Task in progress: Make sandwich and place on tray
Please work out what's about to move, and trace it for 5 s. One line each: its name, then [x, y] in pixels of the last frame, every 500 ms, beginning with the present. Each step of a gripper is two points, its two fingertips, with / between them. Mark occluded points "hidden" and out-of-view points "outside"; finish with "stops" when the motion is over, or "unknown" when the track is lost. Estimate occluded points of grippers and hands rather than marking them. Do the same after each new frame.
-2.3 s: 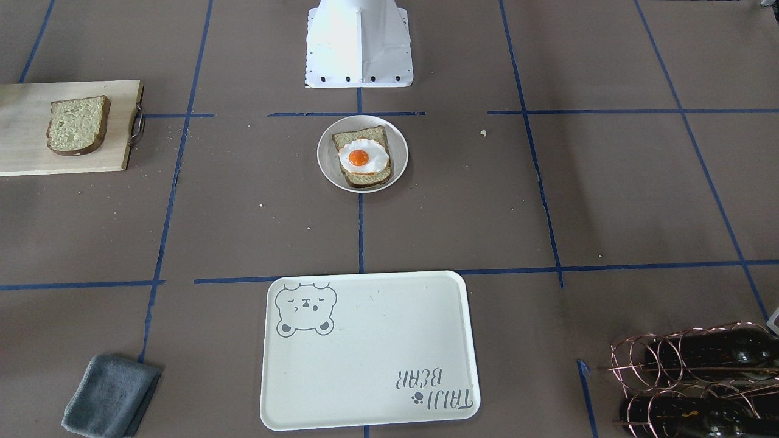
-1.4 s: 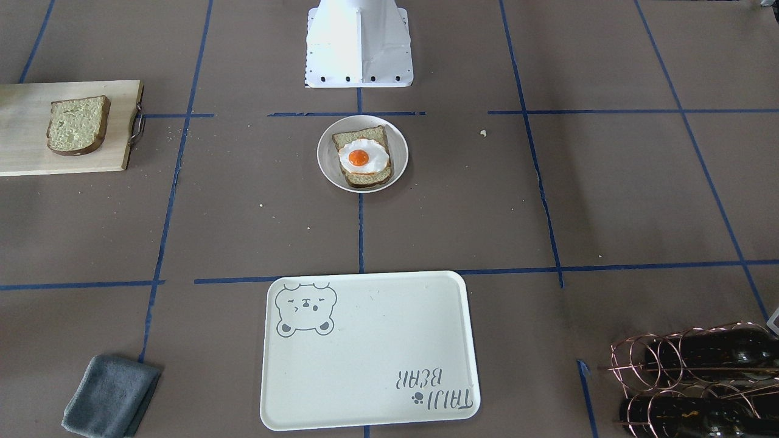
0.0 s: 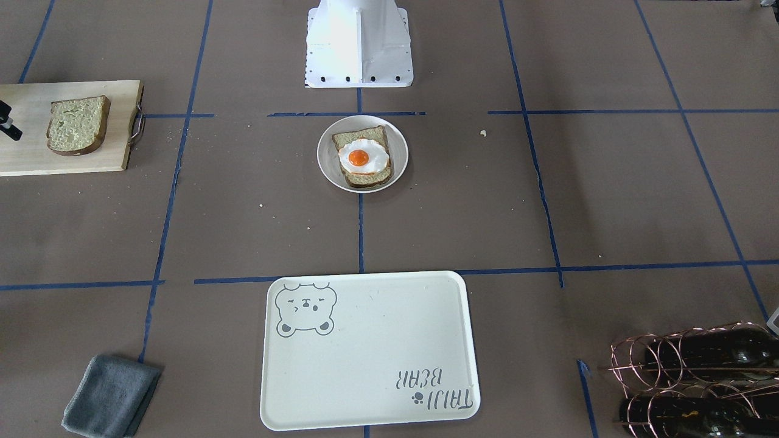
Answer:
plain bread slice: [78, 124] [78, 124] [78, 124] [78, 124] [80, 123] [86, 121] [112, 123] [218, 132] [325, 142] [356, 144] [365, 144]
robot's right gripper: [30, 141]/outside [51, 142]/[19, 151] [54, 142]/[27, 151] [58, 143]/[39, 150] [51, 147]/[49, 148] [56, 140]/[54, 141] [80, 137]/[79, 138] [166, 156]/[165, 157] [297, 159]/[296, 161] [346, 150]/[345, 151] [341, 156]/[339, 157]

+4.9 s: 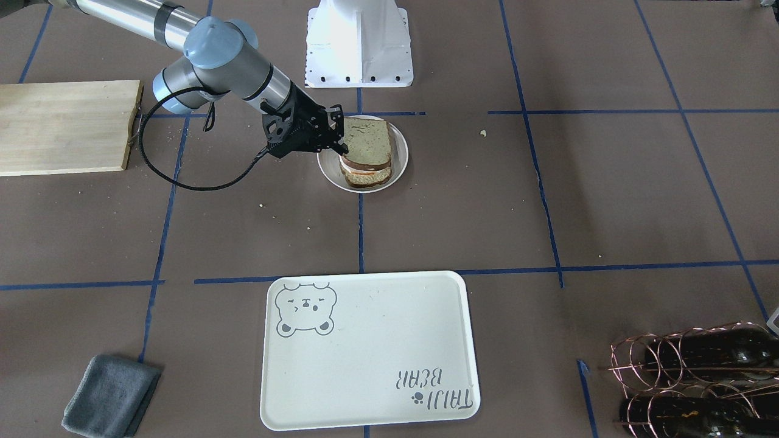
robot's left gripper: outside outside outside outside outside outside [674, 179]/[628, 152] [531, 166]/[491, 152] [439, 161]/[410, 157] [413, 160]/[395, 158] [405, 158]/[392, 156]
robot's right gripper: [342, 155]/[341, 156] [337, 162]/[335, 164] [327, 163]/[296, 177] [224, 182]/[175, 197] [15, 182]/outside outside outside outside stops

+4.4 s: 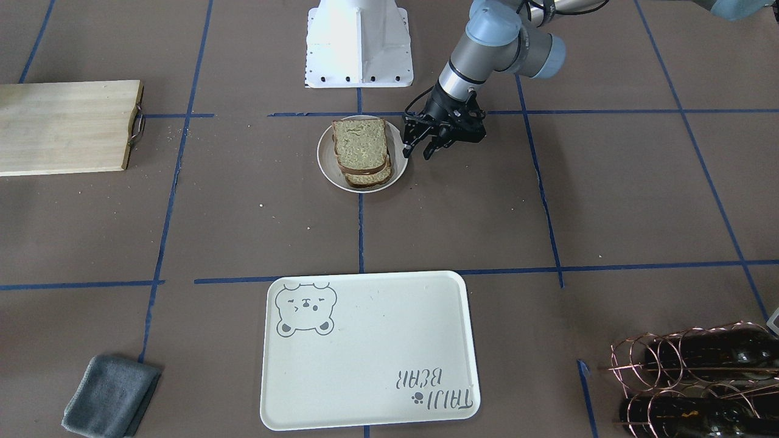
plain bread slice: [360, 145] [357, 145] [354, 145] [357, 174] [361, 210] [365, 247] [365, 297] [361, 323] [356, 339] [353, 350] [353, 350]
round white plate: [362, 153] [359, 153] [357, 153] [361, 182] [365, 218] [370, 254] [371, 303] [369, 328] [366, 341] [364, 350] [364, 350]
bread slice with egg topping: [363, 156] [360, 156] [358, 157] [362, 186] [367, 221] [373, 257] [373, 306] [370, 331] [367, 344] [364, 354] [364, 354]
robot's left gripper: [417, 161]/[398, 158] [406, 158]/[393, 156] [396, 157]/[391, 157] [389, 157]/[387, 157] [395, 170]/[394, 170] [411, 230]/[409, 230] [414, 301]/[412, 302] [410, 330]/[407, 331] [440, 345]/[415, 348] [512, 320]/[461, 317] [625, 258]/[568, 246]

